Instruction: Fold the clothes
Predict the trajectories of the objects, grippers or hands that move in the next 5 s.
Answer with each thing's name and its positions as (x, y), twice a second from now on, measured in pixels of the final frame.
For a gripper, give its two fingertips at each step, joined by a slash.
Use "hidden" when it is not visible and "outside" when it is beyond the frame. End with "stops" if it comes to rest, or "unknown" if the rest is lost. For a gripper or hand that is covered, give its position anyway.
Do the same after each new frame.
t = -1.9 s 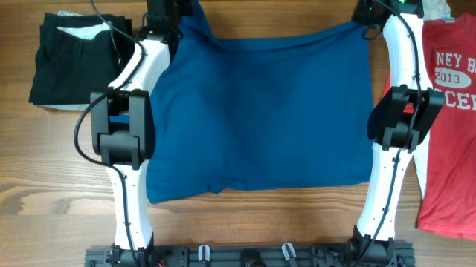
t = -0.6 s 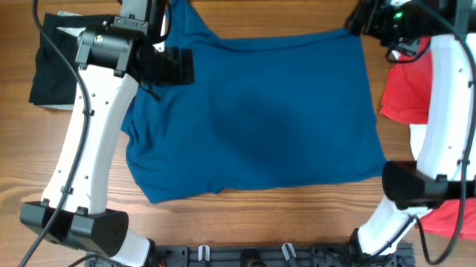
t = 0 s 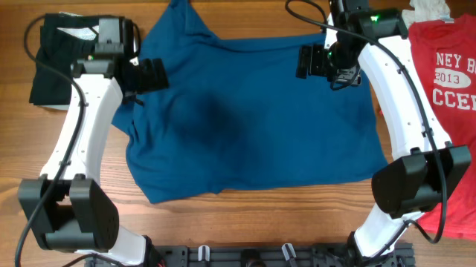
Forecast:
blue t-shirt: (248, 110) (248, 110) (250, 110) (254, 111) (259, 111) (260, 111) (255, 110) (249, 109) stops
robot's left gripper: (125, 87)/(162, 78) (135, 103)/(162, 98) (171, 97)/(171, 97) (180, 108)/(207, 110) (138, 114)/(167, 108) (158, 126)/(176, 121) (133, 121)/(133, 121) (106, 134)/(131, 122) (116, 136)/(147, 122) (176, 190)/(204, 179) (180, 197)/(193, 187)
robot's right gripper: (298, 74)/(333, 79) (297, 75)/(331, 80) (297, 75)/(331, 80) (297, 77)/(332, 82) (297, 77)/(332, 82) (297, 77)/(332, 82) (297, 76)/(332, 81) (298, 72)/(331, 77) (330, 101)/(368, 113) (308, 119)/(341, 131) (305, 118)/(338, 130)

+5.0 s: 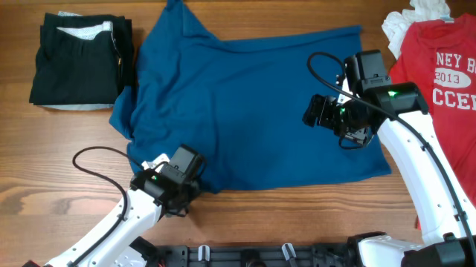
blue t-shirt: (249, 109) (249, 109) (249, 109) (253, 103) (256, 94) (256, 94) (256, 94) (255, 95) (252, 97) (248, 111) (248, 106)
robot's left gripper: (181, 199)/(193, 189) (178, 201)/(191, 190) (184, 186)/(184, 186) (189, 161)/(189, 161) (169, 101)/(189, 93) (184, 134)/(202, 133) (195, 142)/(209, 140) (196, 143)/(196, 143) (197, 169)/(197, 169) (208, 210)/(208, 210) (204, 138)/(210, 138)
robot's right gripper: (305, 118)/(338, 130) (305, 117)/(338, 129) (304, 115)/(336, 126) (302, 112)/(335, 123) (302, 111)/(334, 122) (301, 106)/(333, 117) stops

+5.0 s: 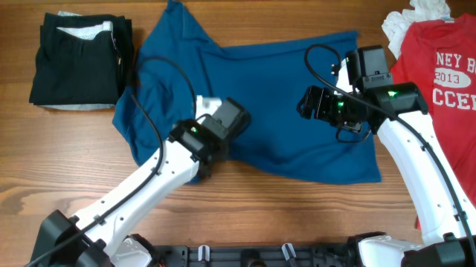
robot's left gripper: (204, 138)/(210, 138) (181, 121)/(215, 127) (210, 153)/(225, 161) (214, 162)/(224, 167) (211, 156)/(221, 160) (207, 146)/(207, 146) (180, 155)/(180, 155) (136, 131)/(136, 131) (105, 124)/(105, 123) (101, 115)/(101, 115) (103, 115)/(103, 115)
robot's right gripper: (299, 107)/(331, 117) (298, 103)/(330, 112) (298, 101)/(330, 111) (297, 99)/(329, 109) (297, 98)/(329, 108) (299, 108)/(331, 118) (330, 140)/(365, 159) (339, 136)/(369, 156) (336, 151)/(360, 166) (324, 179)/(339, 191) (328, 177)/(337, 185)

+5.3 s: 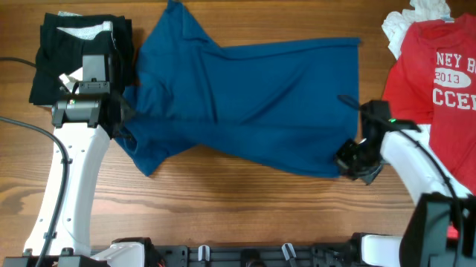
robot's left gripper: (104, 117)/(104, 116) (117, 123)/(117, 123) (124, 150)/(124, 150) (146, 95)/(147, 95) (150, 73)/(150, 73) (136, 75)/(152, 69) (141, 35)/(170, 31) (184, 1)/(216, 0) outside (175, 24)/(200, 20) (191, 12)/(225, 10)
robot's right gripper: (343, 172)/(343, 173) (389, 144)/(389, 144) (400, 160)/(400, 160) (398, 138)/(399, 138) (386, 127)/(387, 127) (369, 111)/(394, 130) (358, 96)/(392, 113) (345, 93)/(382, 105) (346, 90)/(382, 102) (348, 75)/(384, 88) (350, 56)/(383, 73)

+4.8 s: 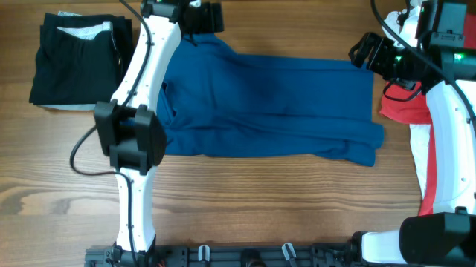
robot's left gripper: (191, 21)/(223, 18) outside outside (170, 3)/(195, 1) (175, 10)/(196, 8) (190, 11)/(190, 11) outside (176, 12)/(176, 12) (173, 12)/(173, 12) (171, 12)/(171, 12) (166, 10)/(166, 10)
robot's right gripper: (352, 52)/(386, 68) (348, 66)/(382, 82) (347, 69)/(382, 84) (347, 70)/(382, 86) (345, 70)/(380, 86) (346, 68)/(380, 83) (347, 62)/(381, 74) (345, 60)/(371, 69) (358, 67)/(376, 76) (369, 69)/(378, 73) (375, 72)/(375, 72)

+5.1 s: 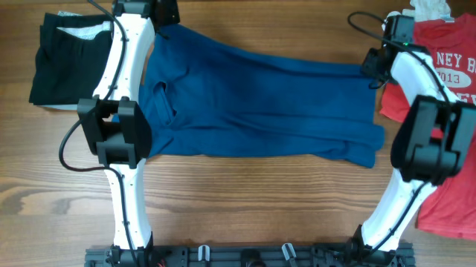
blue t-shirt: (248, 104) (246, 109) (246, 120) (245, 121) (244, 121) (242, 122) (242, 122) (242, 121) (245, 119) (270, 116) (250, 117)
robot's left gripper: (165, 10)/(165, 10) (154, 30)/(154, 30) (151, 75)/(151, 75) (155, 114)/(155, 114) (121, 112)/(146, 110) (130, 73)/(158, 67) (132, 67)/(160, 61) (132, 73)/(160, 68) stops
robot's right gripper: (376, 70)/(377, 70) (378, 76)/(378, 77) (370, 96)/(370, 97) (367, 108)/(368, 108) (377, 114)/(391, 122) (355, 131)/(382, 145) (358, 134)/(381, 149) (361, 132)/(368, 137) (380, 108)/(380, 109) (392, 91)/(392, 91) (302, 101)/(303, 101)

